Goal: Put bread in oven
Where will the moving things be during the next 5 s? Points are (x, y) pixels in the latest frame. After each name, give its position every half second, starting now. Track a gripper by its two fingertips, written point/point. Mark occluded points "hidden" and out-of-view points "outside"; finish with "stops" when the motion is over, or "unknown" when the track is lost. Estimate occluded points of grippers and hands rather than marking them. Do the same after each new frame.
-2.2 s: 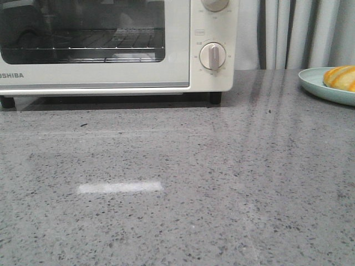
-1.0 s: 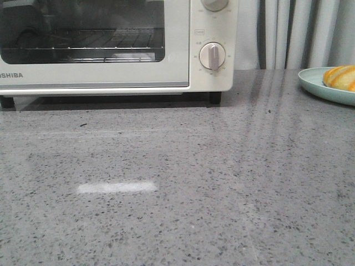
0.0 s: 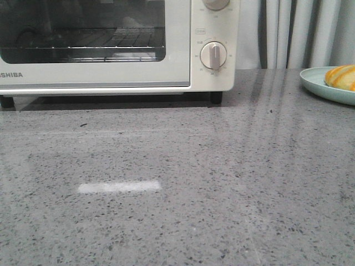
toaster oven door with glass window: (93, 42) (93, 42) (93, 42) (93, 42) (95, 52) (94, 96) (93, 115) stops

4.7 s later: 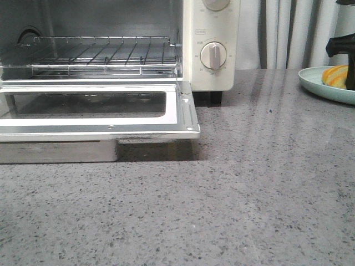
golden croissant: (344, 78) (345, 70) hidden (93, 41) (92, 31) (92, 30) (94, 35) stops
right gripper: (351, 89)/(353, 79) (354, 76)/(354, 66) outside (111, 49)/(115, 37) (108, 38)/(114, 27) (93, 44)/(113, 32) (74, 49)/(113, 34) outside outside outside outside

